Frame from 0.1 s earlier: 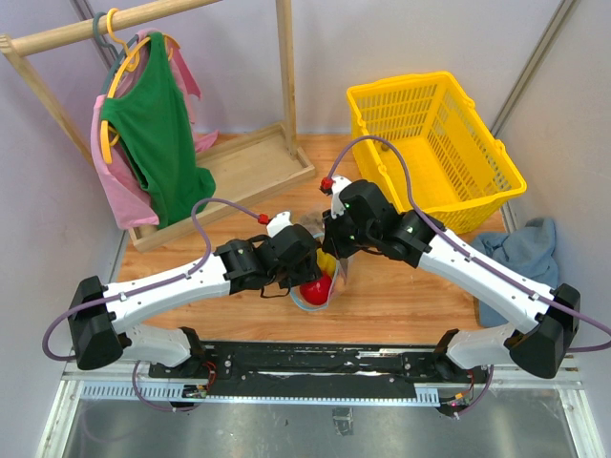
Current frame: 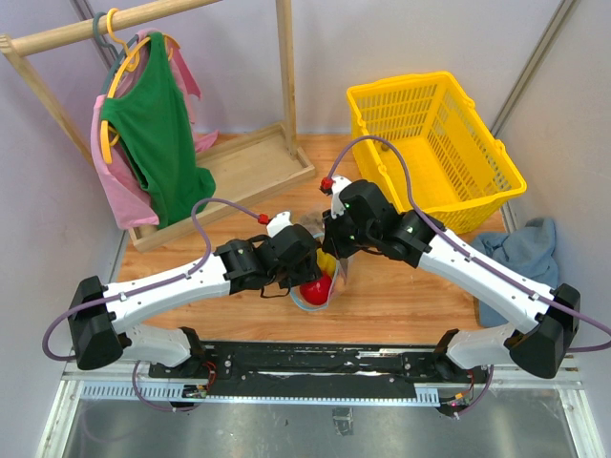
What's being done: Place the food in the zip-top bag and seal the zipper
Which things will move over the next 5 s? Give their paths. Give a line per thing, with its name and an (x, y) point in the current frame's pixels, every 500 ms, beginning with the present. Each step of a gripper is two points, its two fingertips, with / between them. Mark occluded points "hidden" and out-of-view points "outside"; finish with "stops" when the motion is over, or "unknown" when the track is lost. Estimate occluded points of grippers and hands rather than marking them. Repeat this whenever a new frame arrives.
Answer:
clear zip-top bag with blue zipper: (318, 261) (316, 261) (313, 261) (311, 261) (309, 261) (307, 261) (304, 261) stops
red apple: (315, 288) (317, 285) (319, 282) (321, 278) (322, 275) (324, 272) (326, 269) (328, 265) (330, 262) (331, 260) (328, 256)
yellow mango: (324, 261) (321, 262) (319, 262) (317, 263) (315, 263) (313, 264) (311, 264) (308, 264) stops
robot's left gripper: (304, 277)/(321, 273) (295, 277)/(317, 270) (270, 294)/(290, 286) (290, 289)/(294, 288) (306, 254)/(306, 254) (297, 261)/(297, 261) (304, 252)/(304, 252) stops
robot's right gripper: (323, 248)/(323, 248) (321, 248)/(322, 248) (321, 245)/(322, 245) (321, 244)/(322, 244) (334, 240)/(334, 240) (340, 245)/(341, 244) (339, 236)/(352, 227) (335, 275)/(350, 255) (336, 292)/(357, 272) (330, 272)/(350, 258) (321, 259)/(338, 248)

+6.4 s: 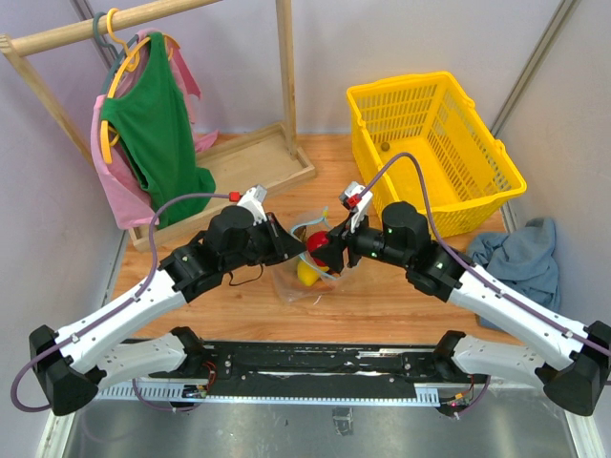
robot's left gripper: (305, 246)/(305, 246) (303, 247)/(303, 247) (304, 247)/(304, 247) (307, 250)/(308, 250) (313, 249)/(313, 249) (308, 247)/(308, 246) (304, 250)/(305, 250) (306, 244)/(327, 247) (322, 257)/(354, 265) (324, 260)/(358, 269) (330, 264)/(356, 269)
robot's right gripper: (311, 252)/(324, 236) (349, 253)/(365, 240) (356, 277)/(369, 269) (338, 268)/(351, 261) (335, 274)/(339, 272) (344, 248)/(344, 248) (349, 241)/(350, 241) stops

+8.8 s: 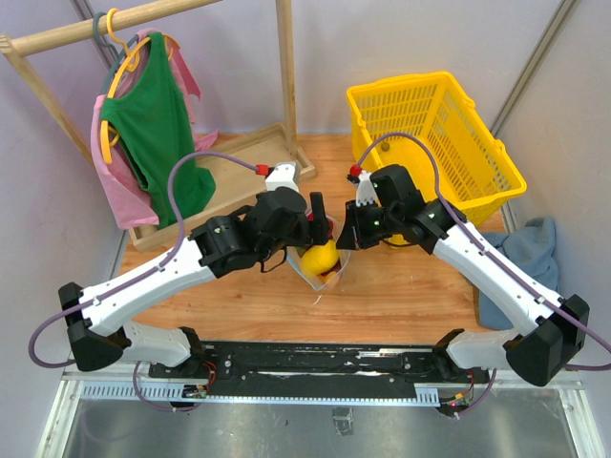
red apple: (319, 228) (317, 228) (314, 229) (312, 229) (309, 230) (307, 231) (304, 231) (302, 232) (299, 232) (297, 233) (297, 238)
bunch of brown longans with green leaves: (304, 246) (303, 247) (303, 249) (302, 250) (302, 252) (301, 253) (301, 255) (300, 256) (300, 258) (299, 259) (303, 263)
robot's left gripper: (293, 223)/(328, 223) (276, 227)/(302, 226) (297, 227)/(298, 227) (298, 228)/(298, 228) (294, 232)/(295, 232) (293, 230)/(293, 230) (289, 229)/(289, 229) (287, 231)/(287, 231) (271, 224)/(280, 218) (243, 191)/(268, 189) (256, 203)/(276, 214)
robot's right gripper: (337, 245)/(338, 245) (335, 241)/(336, 241) (329, 235)/(330, 234) (324, 250)/(342, 236) (330, 255)/(350, 240) (324, 266)/(346, 243) (334, 290)/(358, 270) (323, 271)/(342, 259) (335, 256)/(335, 256) (342, 246)/(342, 246) (345, 235)/(345, 234)

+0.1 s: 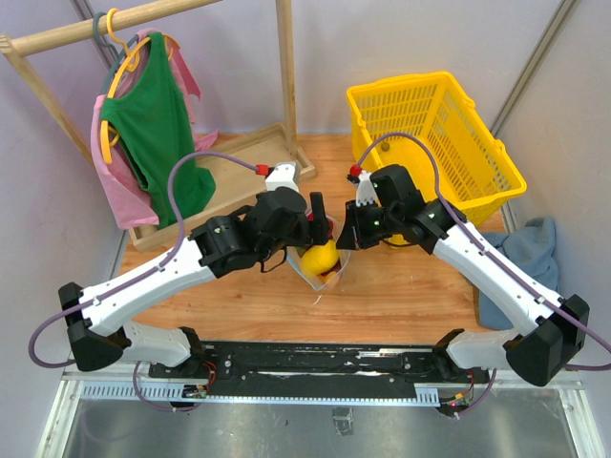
red apple: (319, 228) (316, 229) (314, 229) (311, 230) (309, 230) (306, 231) (304, 231) (301, 232) (299, 232) (296, 233) (298, 241)
bunch of brown longans with green leaves: (304, 246) (303, 248) (303, 249) (302, 251) (302, 252) (301, 253) (300, 255) (300, 256) (299, 258) (299, 259) (305, 264)
robot's left gripper: (293, 223)/(328, 223) (276, 227)/(302, 226) (297, 227)/(298, 227) (298, 228)/(298, 228) (294, 232)/(295, 232) (293, 230)/(293, 230) (289, 229)/(289, 229) (287, 231)/(287, 231) (271, 224)/(280, 218) (243, 191)/(268, 189) (256, 203)/(276, 214)
robot's right gripper: (337, 245)/(338, 245) (335, 241)/(336, 241) (329, 235)/(330, 234) (324, 250)/(342, 236) (330, 255)/(350, 240) (324, 266)/(346, 243) (334, 290)/(358, 270) (323, 271)/(342, 259) (335, 256)/(335, 256) (342, 246)/(342, 246) (345, 235)/(345, 234)

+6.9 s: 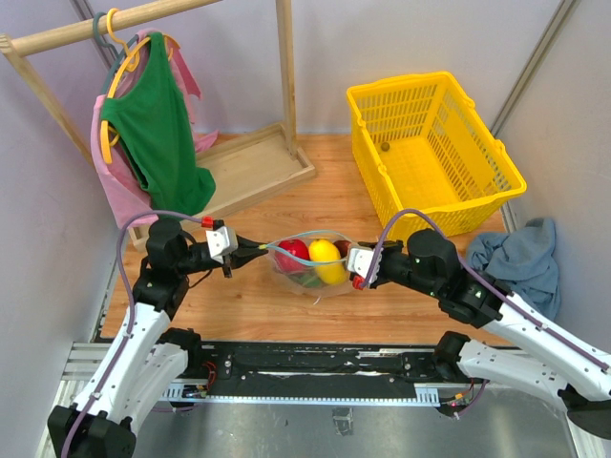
clear zip-top bag with blue zipper: (313, 263) (304, 270) (282, 269) (282, 267) (281, 270) (292, 277) (292, 278) (292, 279) (291, 280) (292, 275) (294, 262)
red apple: (291, 255) (282, 260) (268, 255) (274, 256) (278, 260) (288, 265) (290, 266) (289, 267) (288, 268) (287, 262) (287, 250)
yellow mango: (327, 261) (313, 275) (292, 274) (303, 269) (309, 266) (321, 271) (321, 270) (320, 270) (318, 272) (317, 271) (317, 261)
bunch of brown longans with green leaves: (302, 276) (287, 280) (258, 275) (263, 276) (269, 280) (284, 289) (284, 290) (284, 291) (282, 291) (279, 285) (281, 270)
orange food slice: hidden hidden (313, 273) (322, 261) hidden hidden hidden hidden hidden hidden (331, 261)
dark purple fruit: (342, 249) (330, 267) (306, 267) (316, 260) hidden hidden hidden hidden hidden hidden hidden
robot's left gripper: (268, 249)/(268, 250) (266, 246)/(266, 247) (266, 238)/(266, 238) (267, 242)/(267, 242) (272, 247)/(272, 249) (279, 250)/(279, 250) (278, 254)/(278, 254) (277, 254)/(277, 254) (275, 255)/(275, 255) (273, 246)/(273, 246) (264, 235)/(264, 235)
robot's right gripper: (356, 252)/(357, 243) (311, 262)/(312, 224) (275, 266)/(278, 231) (281, 262)/(284, 242) (290, 255)/(290, 254) (293, 256)/(294, 251) (276, 254)/(276, 242) (270, 251)/(270, 248) (275, 250)/(275, 248) (294, 247)/(294, 246) (318, 242)/(318, 241)

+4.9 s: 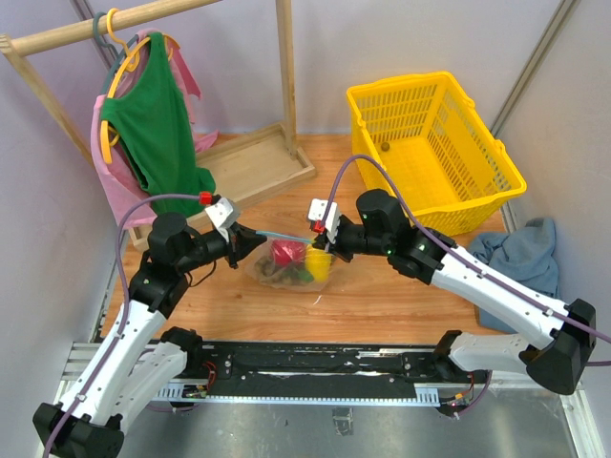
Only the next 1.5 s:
clear zip-top bag with blue zipper: (294, 262) (292, 258) (287, 242) (288, 210)
red apple: (287, 251) (282, 243) (276, 228) (277, 198)
yellow mango: (318, 261) (313, 256) (307, 238) (307, 207)
bunch of brown longans with green leaves: (282, 270) (278, 266) (273, 252) (277, 219)
orange food slice: (330, 261) (332, 257) (326, 240) (326, 209)
dark purple fruit: hidden (325, 249) (318, 229) (319, 198)
robot's left gripper: (265, 236)/(265, 236) (253, 225)/(253, 225) (245, 211)/(245, 211) (248, 192)/(248, 192)
robot's right gripper: (315, 243)/(315, 242) (334, 236)/(335, 234) (348, 210)/(349, 209) (346, 194)/(347, 193)

